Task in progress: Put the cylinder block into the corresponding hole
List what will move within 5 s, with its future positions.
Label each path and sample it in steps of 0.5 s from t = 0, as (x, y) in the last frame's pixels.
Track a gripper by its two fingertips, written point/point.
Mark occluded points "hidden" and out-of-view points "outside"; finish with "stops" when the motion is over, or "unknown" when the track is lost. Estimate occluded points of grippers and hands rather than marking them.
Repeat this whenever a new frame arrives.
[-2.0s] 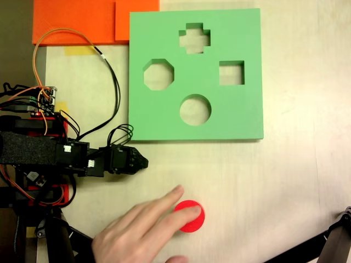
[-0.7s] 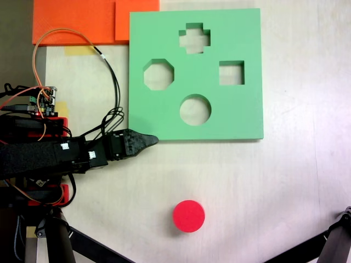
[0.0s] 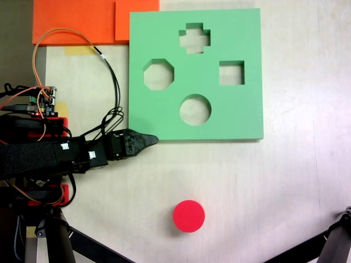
red cylinder block: (189, 216) (189, 216) (189, 216) (189, 216) (189, 216) (189, 216) (189, 217) (197, 221) (223, 230) (220, 232) (223, 233)
gripper: (152, 133)/(131, 141) (153, 140)/(131, 146) (164, 176)/(149, 169) (162, 188)/(158, 167) (161, 206)/(156, 176) (179, 220)/(175, 185) (192, 235)/(190, 199) (204, 240)/(201, 207) (206, 230)/(204, 211) (213, 242)/(210, 208) (227, 254)/(225, 221)

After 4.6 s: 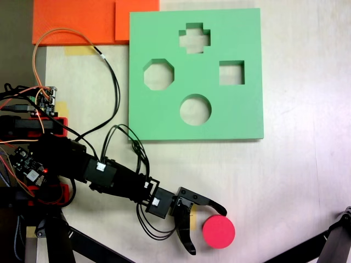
red cylinder block: (219, 232) (224, 233) (229, 234) (221, 203) (205, 151) (190, 110) (196, 105) (193, 101) (189, 106) (195, 106) (201, 104)
gripper: (218, 246)/(215, 212) (229, 255)/(226, 222) (240, 251)/(238, 225) (238, 241)/(234, 216) (227, 174)/(221, 150) (207, 114)/(191, 101) (214, 109)/(194, 99) (211, 102)/(191, 93) (206, 111)/(186, 101) (212, 108)/(193, 98) (216, 107)/(196, 97)

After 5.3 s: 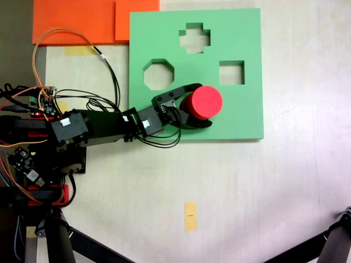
red cylinder block: (205, 103) (204, 105) (195, 107) stops
gripper: (218, 106)/(199, 95) (217, 108)/(196, 98) (209, 112)/(186, 103) (201, 119)/(173, 109) (184, 133)/(157, 125) (177, 168)/(162, 165) (161, 151)/(139, 153) (154, 150)/(131, 153) stops

